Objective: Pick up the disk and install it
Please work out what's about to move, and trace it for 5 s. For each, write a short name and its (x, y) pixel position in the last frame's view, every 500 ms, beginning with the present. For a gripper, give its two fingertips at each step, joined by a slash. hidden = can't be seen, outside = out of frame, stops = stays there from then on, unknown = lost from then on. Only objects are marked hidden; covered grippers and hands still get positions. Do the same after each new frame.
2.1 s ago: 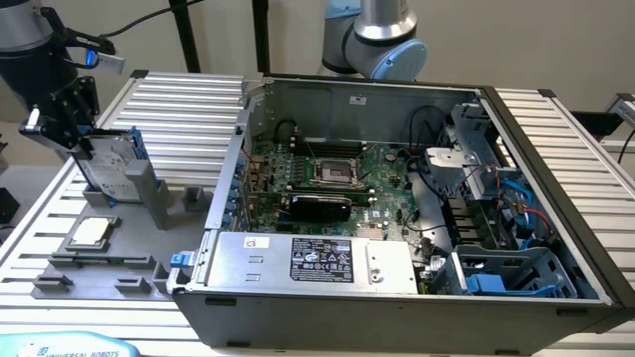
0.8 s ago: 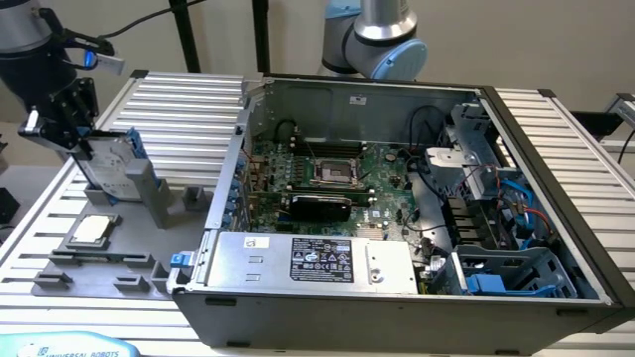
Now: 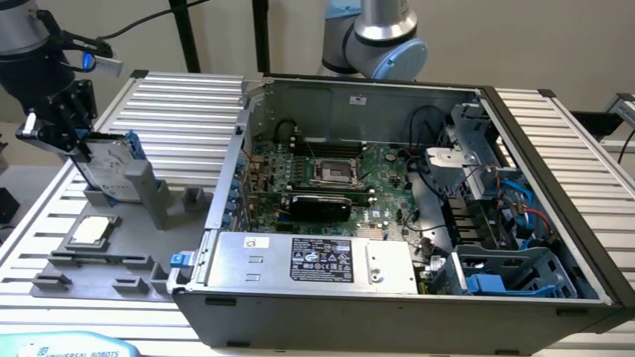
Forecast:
hard disk in blue caddy: (113, 169) (113, 169) (113, 169) (113, 169) (111, 165) (109, 160) (106, 155) (101, 144) (95, 133) (92, 121) (96, 112)
gripper: (91, 152)/(84, 162) (91, 152)/(84, 162) (91, 152)/(84, 162) (91, 152)/(84, 162) (90, 150)/(83, 161) (87, 146)/(80, 156) (82, 137)/(75, 147) (75, 125)/(67, 135) (69, 112)/(60, 122) (66, 102)/(58, 112) (67, 91)/(59, 102)

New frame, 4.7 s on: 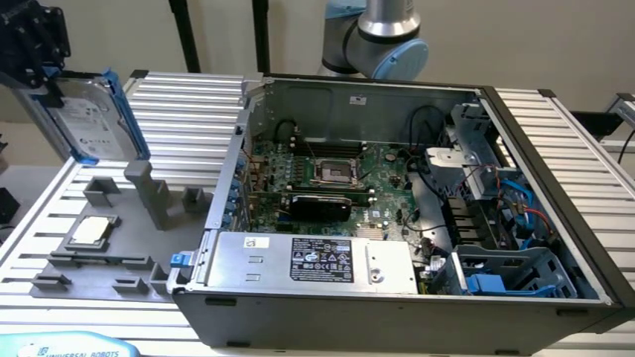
hard disk in blue caddy: (91, 117) (98, 108) (108, 98) (119, 88) (132, 78) (145, 67) (160, 60) (176, 56) (193, 52) (210, 48) (228, 49)
gripper: (66, 97)/(58, 107) (70, 87)/(61, 97) (80, 77)/(72, 87) (92, 66)/(84, 76) (105, 54)/(97, 65) (117, 43)/(110, 53) (131, 31)/(124, 42) (147, 21)/(140, 32) (164, 16)/(158, 26) (184, 18)/(178, 28) (203, 22)/(198, 33)

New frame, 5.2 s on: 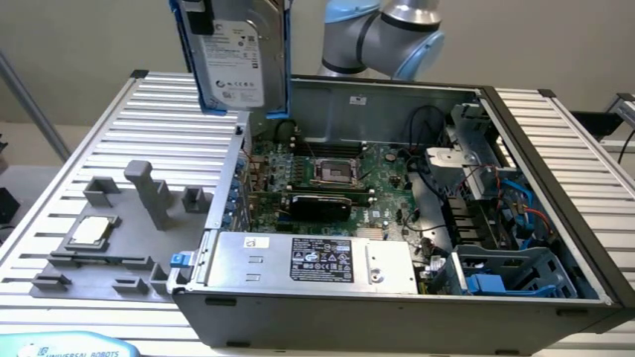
hard disk in blue caddy: (235, 51) (256, 58) (279, 64) (302, 69) (323, 75) (345, 81) (368, 87) (390, 93) (414, 99) (438, 106) (467, 113)
gripper: (211, 23)/(206, 34) (231, 28)/(227, 40) (251, 33)/(248, 45) (272, 39)/(269, 51) (292, 44)/(290, 57) (312, 51)/(311, 64) (334, 57)/(335, 71) (358, 64)/(359, 78) (383, 70)/(386, 86) (409, 77)/(413, 93) (437, 84)/(443, 101)

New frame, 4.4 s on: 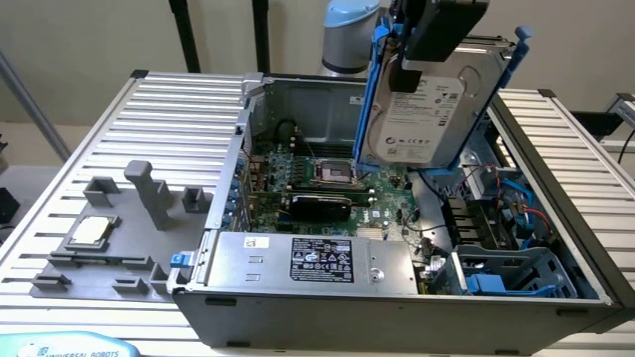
hard disk in blue caddy: (433, 104) (462, 112) (491, 120) (519, 128) (543, 140) (561, 156) (569, 165) (573, 172) stops
gripper: (404, 76)/(408, 92) (431, 83)/(437, 99) (460, 90)/(467, 107) (488, 98)/(496, 116) (515, 108)/(526, 127) (538, 122)/(550, 142) (552, 136)/(565, 158) stops

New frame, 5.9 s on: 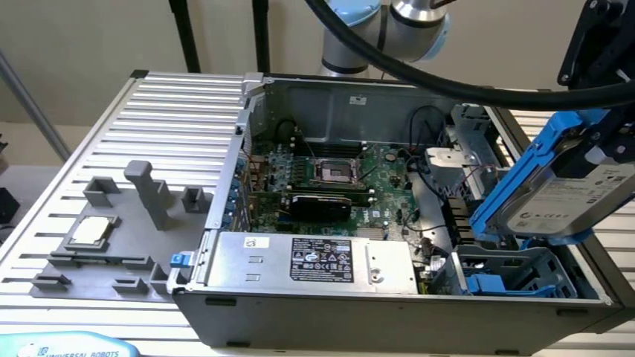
hard disk in blue caddy: (567, 183) (564, 188) (562, 192) (560, 196) (556, 202) (554, 207) (551, 212) (550, 215) (549, 217) stops
gripper: (550, 149)/(563, 171) (549, 155)/(562, 177) (547, 160)/(559, 182) (545, 165)/(557, 186) (541, 172)/(553, 194) (537, 179)/(549, 200) (535, 183)/(546, 204) (533, 187)/(544, 208) (533, 187)/(544, 208) stops

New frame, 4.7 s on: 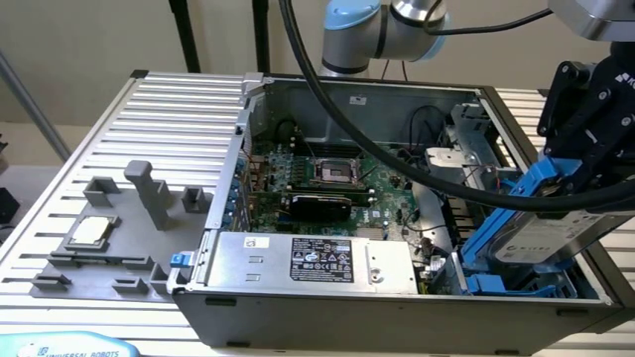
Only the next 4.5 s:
hard disk in blue caddy: (548, 219) (546, 222) (544, 224) (542, 227) (539, 230) (536, 232) (533, 235) (530, 238) (526, 242) (523, 247)
gripper: (534, 191)/(545, 212) (532, 194)/(543, 215) (529, 198)/(540, 219) (525, 200)/(536, 221) (522, 201)/(532, 222) (518, 203)/(528, 223) (515, 205)/(525, 225) (511, 209)/(521, 229) (507, 212)/(516, 232) (503, 215)/(512, 235)

